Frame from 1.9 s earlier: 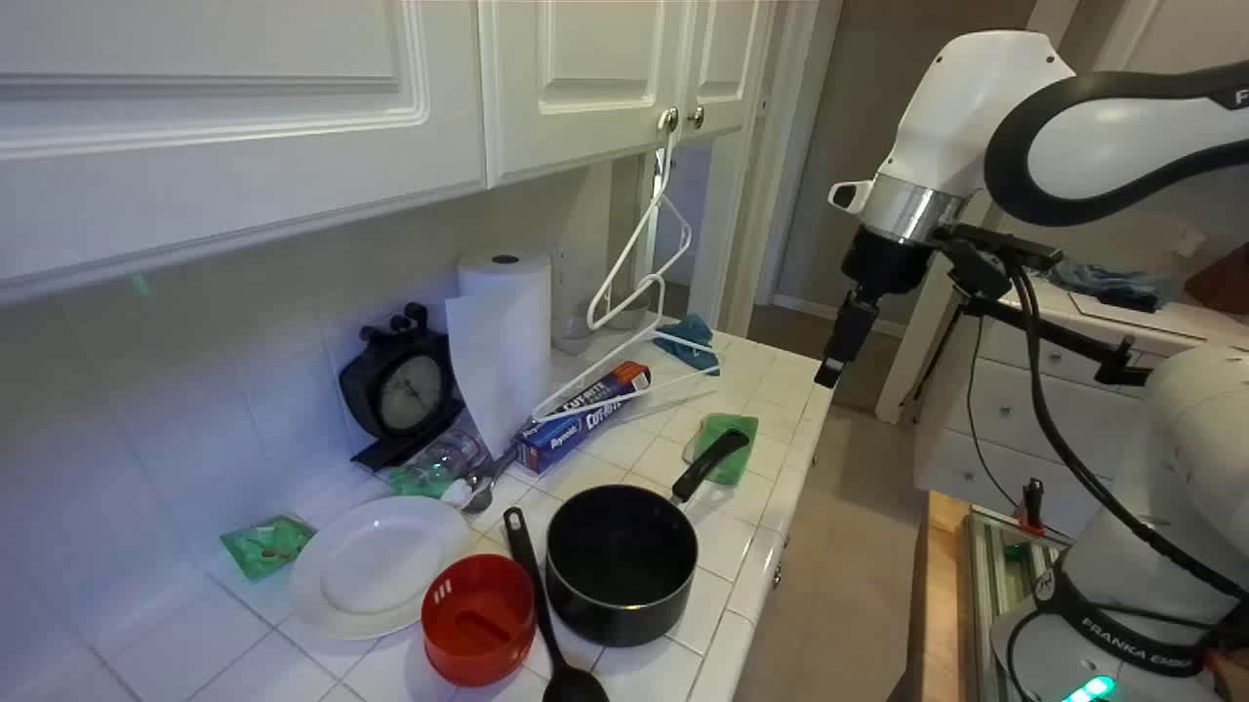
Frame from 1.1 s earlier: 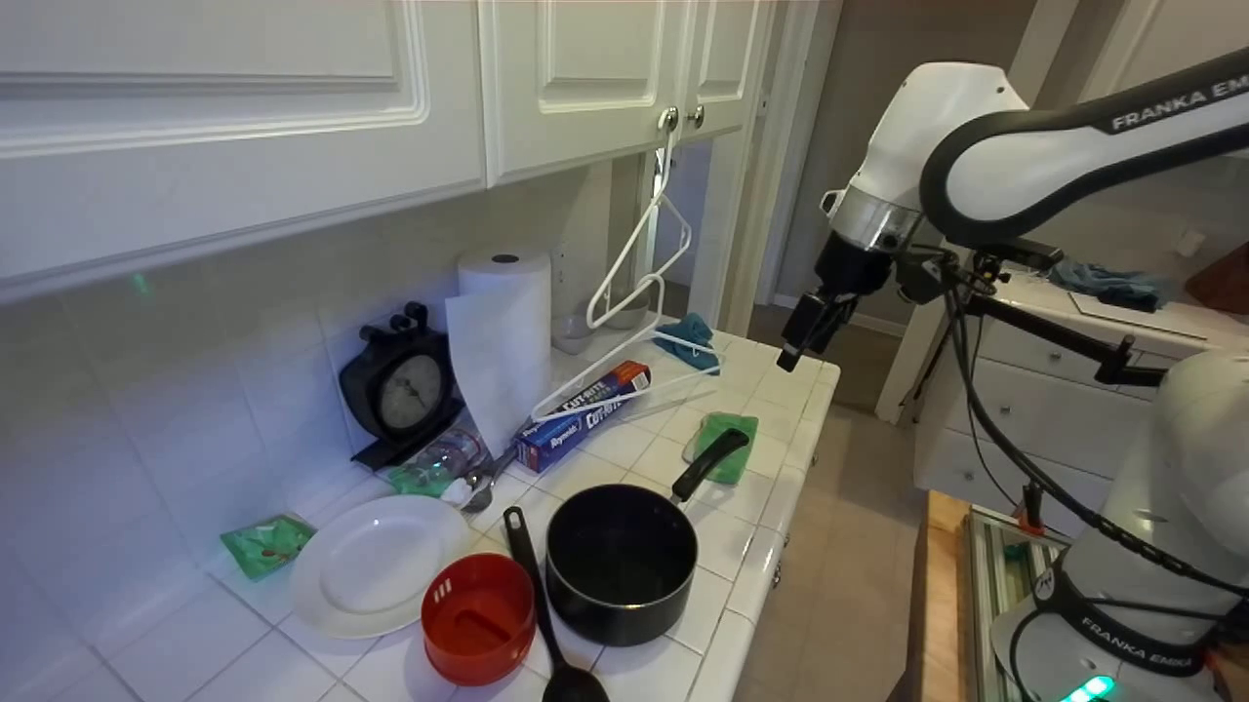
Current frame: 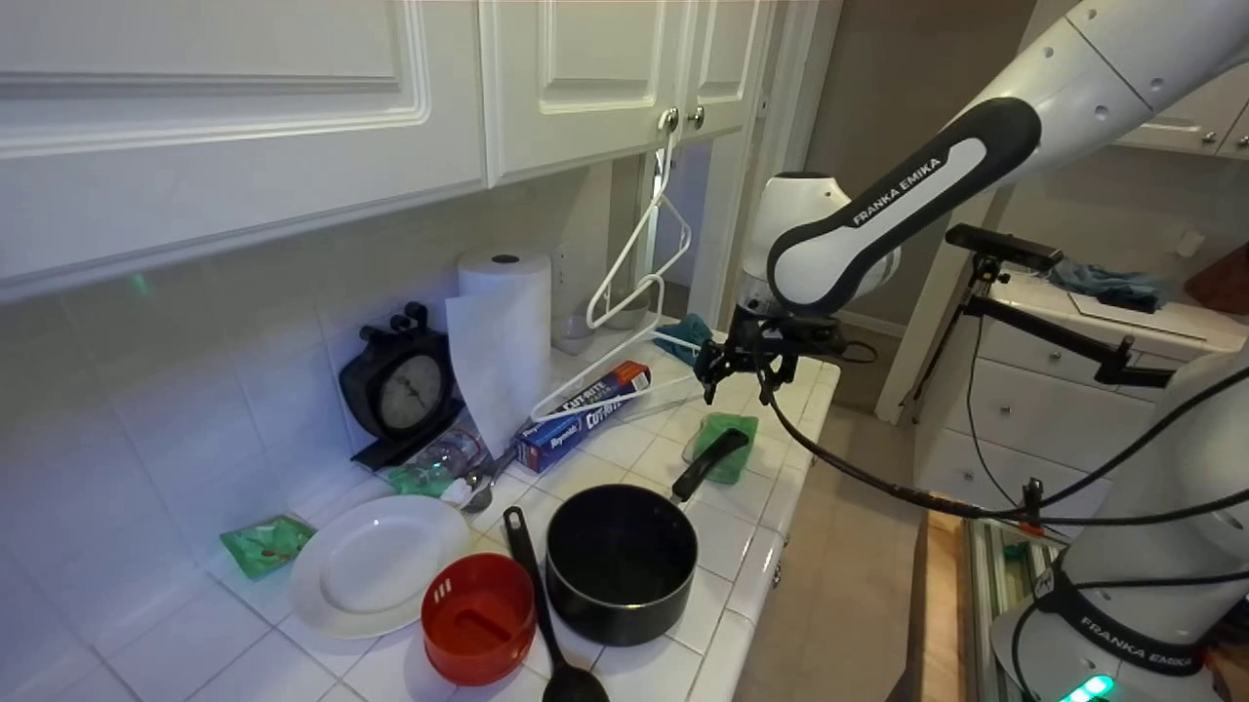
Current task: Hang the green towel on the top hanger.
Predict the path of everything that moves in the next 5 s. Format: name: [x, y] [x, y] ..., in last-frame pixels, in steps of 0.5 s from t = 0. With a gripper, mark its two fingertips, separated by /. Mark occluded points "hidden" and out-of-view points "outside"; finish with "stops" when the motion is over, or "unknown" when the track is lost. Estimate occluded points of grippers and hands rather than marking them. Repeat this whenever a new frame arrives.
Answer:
green towel: [724, 447] [724, 447] [724, 447] [724, 447] [724, 447] [723, 447] [720, 438] [718, 424] [719, 398] [722, 369] [724, 333]
gripper: [761, 400]/[710, 400] [764, 428]/[711, 427] [772, 442]/[719, 440] [764, 451]/[712, 450] [760, 458]/[709, 458] [745, 466]/[717, 466] [728, 452]/[726, 452] [720, 409]/[717, 408] [722, 374]/[719, 374] [727, 337]/[725, 337] [733, 297]/[730, 297]

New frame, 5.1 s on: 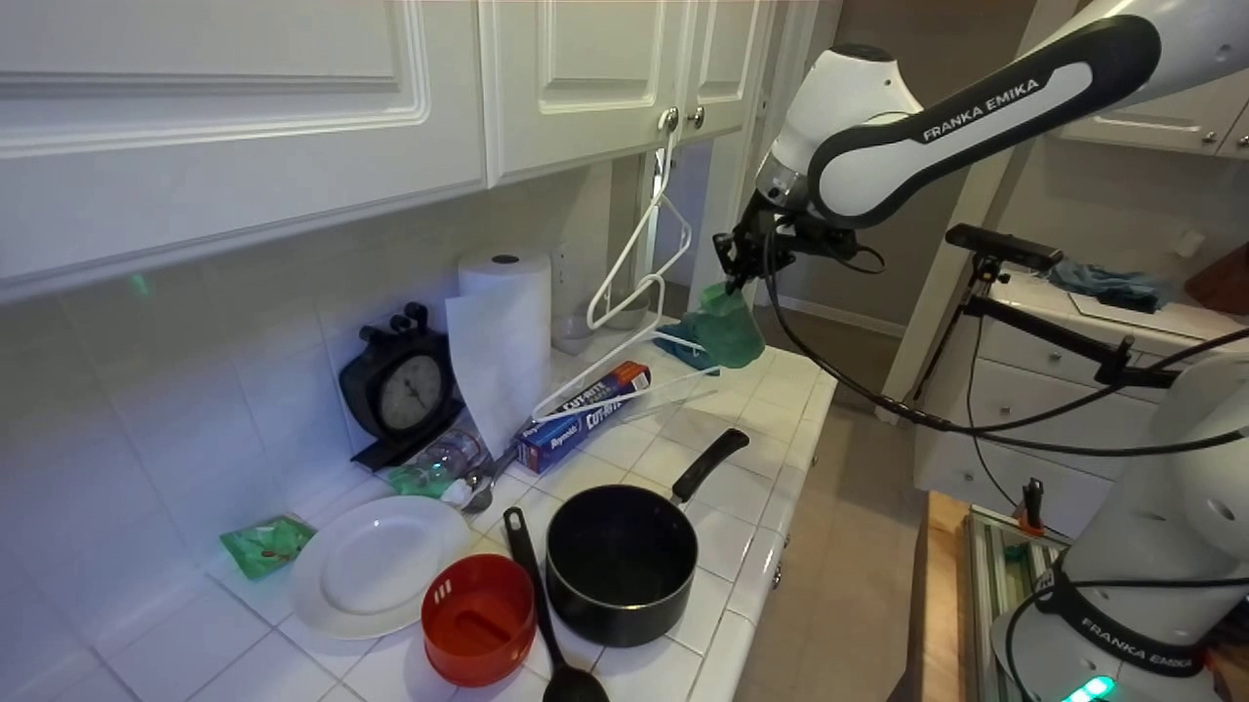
green towel: [724, 328] [717, 284] [701, 267] [684, 266] [668, 270] [658, 270] [651, 264] [650, 254] [647, 259] [640, 275] [639, 277]
white plastic hanger: [644, 242] [644, 242] [643, 242] [641, 240] [627, 231] [613, 222] [607, 217] [615, 221] stops
white plastic hanger: [632, 363] [632, 363] [632, 363] [629, 361] [611, 353] [601, 347] [598, 341] [608, 339] stops
gripper: [733, 291]/[730, 291] [725, 246]/[722, 245] [708, 221]/[706, 220] [687, 226]/[684, 225] [667, 229]/[665, 228] [653, 234]/[650, 233] [649, 222]/[646, 221] [649, 207]/[646, 206] [646, 216]/[643, 216] [640, 247]/[638, 246] [638, 246]/[635, 246]

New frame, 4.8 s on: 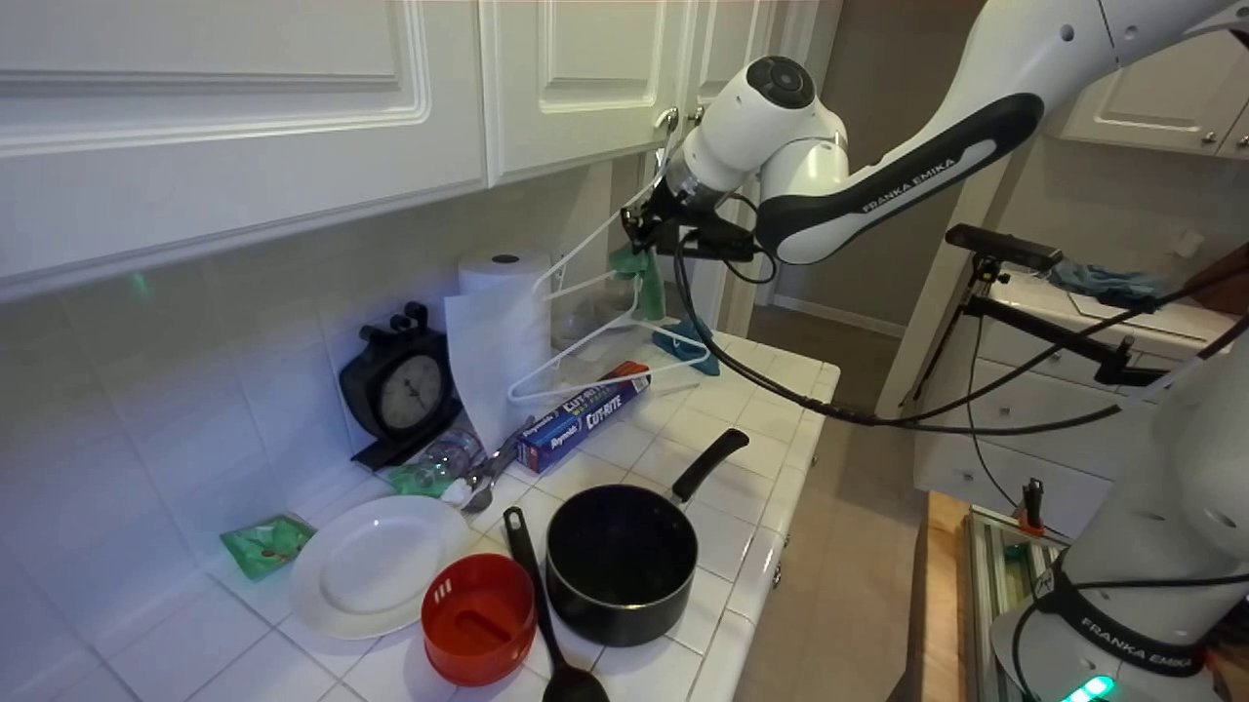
green towel: [640, 279] [636, 275] [641, 267] [646, 259] [649, 261] [651, 271] [656, 277] [659, 284] stops
white plastic hanger: [619, 226] [617, 223] [617, 223] [618, 224] [622, 227] [628, 232] [631, 235] [631, 235] [636, 235] stops
white plastic hanger: [613, 343] [607, 338] [611, 338] [615, 339] [618, 344] [621, 354] [627, 357] [627, 359] [628, 362] [626, 355] [636, 363]
gripper: [639, 248]/[636, 248] [639, 244]/[635, 243] [639, 244]/[635, 244] [644, 235]/[642, 236] [647, 209]/[644, 210] [648, 225]/[637, 229] [659, 230]/[625, 244] [656, 232]/[613, 245] [660, 270]/[616, 275] [681, 257]/[637, 261] [697, 277]/[653, 280]

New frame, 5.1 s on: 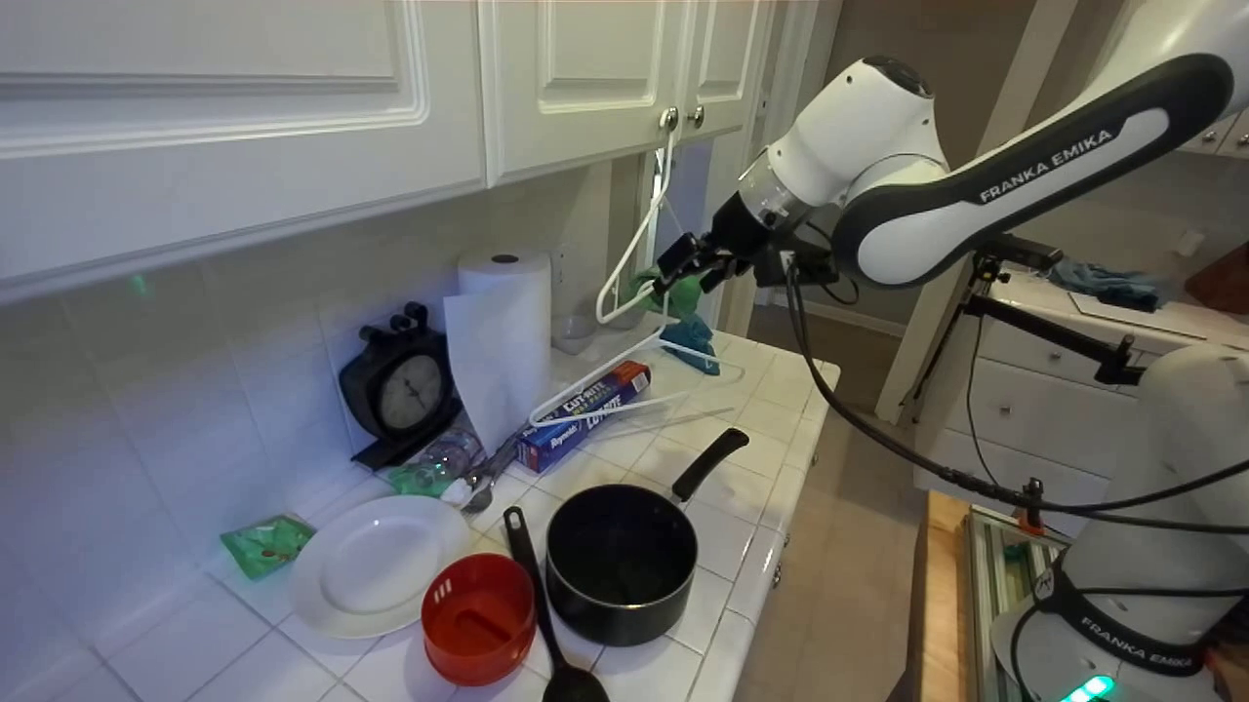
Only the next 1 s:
gripper: [702, 287]/[659, 289] [754, 280]/[714, 281] [798, 272]/[762, 280]

